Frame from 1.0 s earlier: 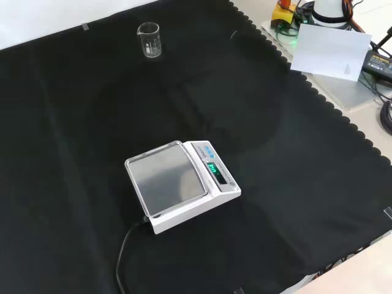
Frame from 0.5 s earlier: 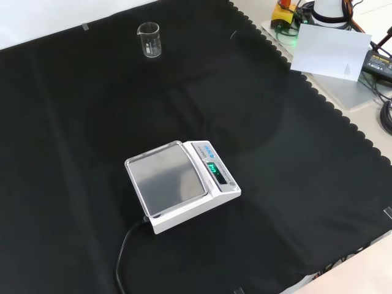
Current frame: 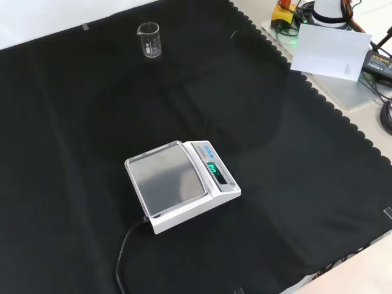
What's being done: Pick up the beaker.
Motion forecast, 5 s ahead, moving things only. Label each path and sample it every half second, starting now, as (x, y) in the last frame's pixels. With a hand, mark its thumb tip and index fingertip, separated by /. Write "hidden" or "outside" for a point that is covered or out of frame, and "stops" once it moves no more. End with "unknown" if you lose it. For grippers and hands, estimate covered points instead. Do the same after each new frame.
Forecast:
white and black robot hand: outside outside (146, 0)/(186, 3) (138, 1)/(177, 10) (135, 10)/(174, 23) (132, 25)/(171, 37) (124, 29)/(161, 41) (123, 28)/(159, 40) (126, 34)/(161, 46) (133, 42)/(162, 50) (138, 43)/(161, 53)

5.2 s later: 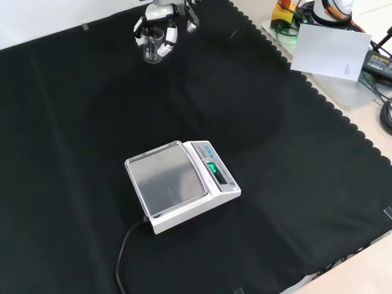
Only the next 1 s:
clear glass beaker: (153, 45) (149, 38) (147, 36)
white and black robot hand: (140, 43)/(160, 54) (136, 36)/(157, 47) (132, 34)/(156, 46)

